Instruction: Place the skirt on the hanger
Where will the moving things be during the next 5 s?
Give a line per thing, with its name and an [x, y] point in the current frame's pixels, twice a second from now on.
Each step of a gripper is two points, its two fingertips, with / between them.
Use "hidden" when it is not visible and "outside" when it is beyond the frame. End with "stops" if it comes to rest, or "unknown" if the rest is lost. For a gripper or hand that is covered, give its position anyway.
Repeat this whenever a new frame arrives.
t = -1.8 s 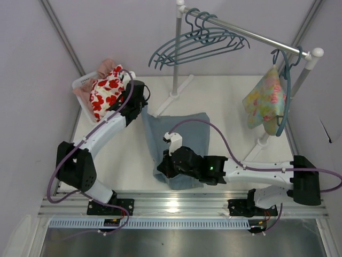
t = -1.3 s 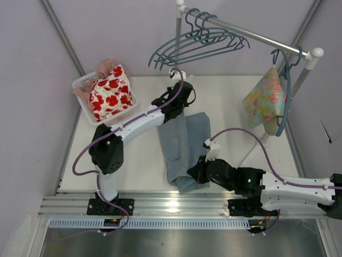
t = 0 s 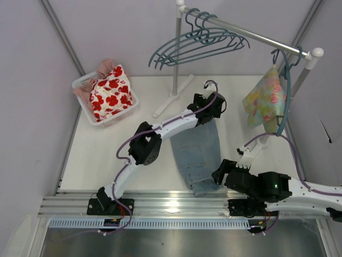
blue denim skirt: [196, 152] [196, 152] [196, 151] [197, 147] [195, 141] [186, 135] [181, 132] [182, 132] [185, 130] [192, 127] [194, 125]
robot's left gripper: [198, 109]/[214, 111] [174, 116]/[180, 117] [177, 134]/[177, 134] [180, 126]/[180, 126] [156, 111]/[163, 109] [131, 124]/[139, 121] [140, 124]/[145, 122] [157, 140]/[157, 140] [156, 144]/[156, 144] [162, 131]/[163, 131] [153, 104]/[170, 108]
robot's right gripper: [213, 174]/[227, 176] [206, 163]/[206, 163] [199, 184]/[199, 184] [192, 181]/[192, 181] [183, 164]/[183, 164] [156, 144]/[156, 144] [173, 116]/[174, 116] [199, 123]/[199, 123] [209, 125]/[209, 125] [212, 118]/[212, 118] [190, 107]/[200, 106]

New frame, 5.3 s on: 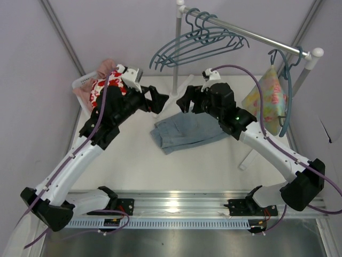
teal plastic hanger: [205, 46] [205, 46] [205, 46] [205, 46] [207, 46] [212, 45] [216, 47] [213, 51] [213, 56] [200, 71] [198, 73]
robot's left gripper: [150, 88]/[168, 95] [148, 67]/[167, 77] [140, 80]/[159, 88] [135, 86]/[154, 94] [134, 87]/[153, 94] [143, 77]/[161, 87] [170, 70]/[185, 82] [185, 67]/[194, 74] [194, 73]/[195, 75] [178, 91]/[180, 93] [178, 94]/[179, 95]
robot's right gripper: [178, 101]/[192, 99] [191, 53]/[204, 58] [177, 54]/[186, 61] [176, 48]/[183, 54] [179, 50]/[182, 52] [182, 54]/[183, 54] [189, 54]/[190, 55] [188, 62]/[188, 63] [188, 64]/[190, 66] [189, 66]/[196, 71] [193, 68]/[197, 71]

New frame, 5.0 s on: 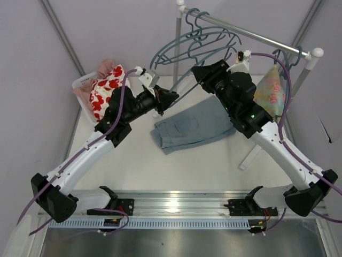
teal plastic hanger: [198, 73] [201, 74] [199, 74] [198, 79] [197, 82] [196, 82] [196, 81] [178, 120] [155, 133] [134, 145] [136, 146]
robot's left gripper: [178, 94]/[179, 95] [181, 95]/[183, 96] [183, 97]/[188, 101] [186, 83]/[191, 88] [182, 91]/[187, 95] [184, 94]/[189, 99] [186, 92]/[187, 93] [173, 127]/[174, 127] [147, 133]/[149, 133] [134, 146]/[135, 146] [136, 150]/[138, 150]
robot's right gripper: [193, 68]/[197, 71] [190, 67]/[197, 73] [189, 73]/[189, 73] [186, 82]/[186, 82] [187, 85]/[187, 85] [185, 82]/[185, 82] [183, 81]/[186, 83] [180, 116]/[188, 117] [180, 136]/[189, 133] [165, 144]/[178, 135] [161, 145]/[172, 133]

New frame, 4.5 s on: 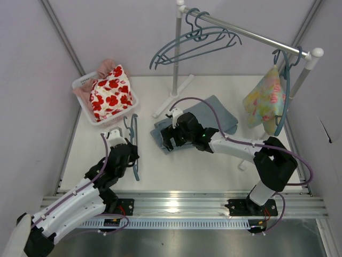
blue denim skirt: [194, 125] [194, 125] [195, 126] [194, 128] [189, 132] [183, 135] [177, 138] [173, 140] stops
teal plastic hanger: [134, 145] [136, 146] [139, 147] [143, 147] [145, 147] [144, 147] [142, 149] [140, 150] [140, 150] [142, 150] [143, 150]
robot's left gripper: [134, 146]/[135, 146] [137, 150]/[138, 150] [138, 152]/[139, 152] [143, 153]/[145, 152] [147, 152]/[148, 152] [147, 151]/[148, 151] [146, 152]/[147, 152] [146, 152]/[147, 152] [146, 153]/[147, 153] [149, 152]/[150, 152] [149, 152]/[150, 152]
robot's right gripper: [164, 144]/[177, 135] [161, 145]/[172, 133] [166, 152]/[173, 143] [171, 150]/[172, 149] [160, 147]/[162, 146] [152, 148]/[153, 147] [145, 154]/[147, 153] [150, 150]/[161, 146] [166, 145]/[168, 144] [152, 151]/[152, 151] [147, 153]/[147, 153]

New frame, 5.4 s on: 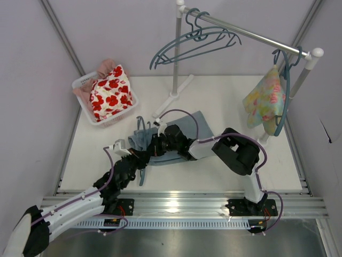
blue denim skirt: [174, 139] [175, 139] [175, 139] [175, 139] [176, 139] [178, 138] [180, 137] stops
teal plastic hanger: [144, 149] [145, 149] [145, 149] [146, 149] [146, 149] [148, 149] [151, 147] [154, 144] [154, 144] [155, 144] [163, 141]
robot's left gripper: [150, 150]/[151, 150] [151, 150]/[151, 150] [153, 153]/[154, 153] [155, 152]/[155, 152] [155, 153]/[156, 153] [148, 153]/[152, 151] [131, 160]/[141, 153] [135, 152]/[144, 147] [140, 148]/[148, 144] [145, 147]/[145, 147] [139, 145]/[139, 145]
robot's right gripper: [144, 154]/[144, 154] [154, 144]/[155, 144] [148, 141]/[156, 139] [147, 147]/[155, 145] [148, 148]/[149, 147] [148, 146]/[148, 146] [151, 142]/[151, 142] [153, 141]/[153, 141] [153, 141]/[153, 141] [155, 140]/[155, 140] [164, 137]/[164, 137]

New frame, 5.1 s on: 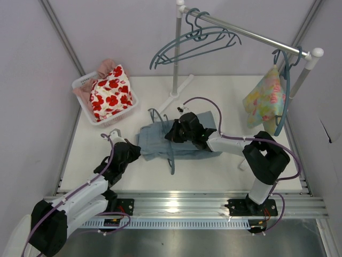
blue denim skirt: [181, 137] [179, 140] [178, 143] [178, 147] [181, 149] [184, 149] [181, 149] [180, 150] [178, 150] [178, 150] [176, 151]
teal plastic hanger: [165, 140] [173, 140] [176, 143] [179, 146] [184, 147] [185, 147] [184, 147] [182, 148] stops
robot's left gripper: [139, 147]/[139, 147] [138, 148]/[138, 148] [138, 156]/[138, 156] [135, 162]/[135, 162] [141, 163]/[141, 163] [134, 144]/[148, 142] [155, 140]/[165, 141] [164, 146]/[171, 147] [171, 134]/[177, 135] [173, 128]/[181, 125] [176, 125]/[183, 121]
robot's right gripper: [168, 137]/[168, 137] [183, 138]/[183, 138] [185, 143]/[185, 143] [190, 142]/[190, 142] [196, 142]/[196, 142] [195, 144]/[195, 144] [193, 143]/[193, 143] [187, 144]/[187, 144] stops

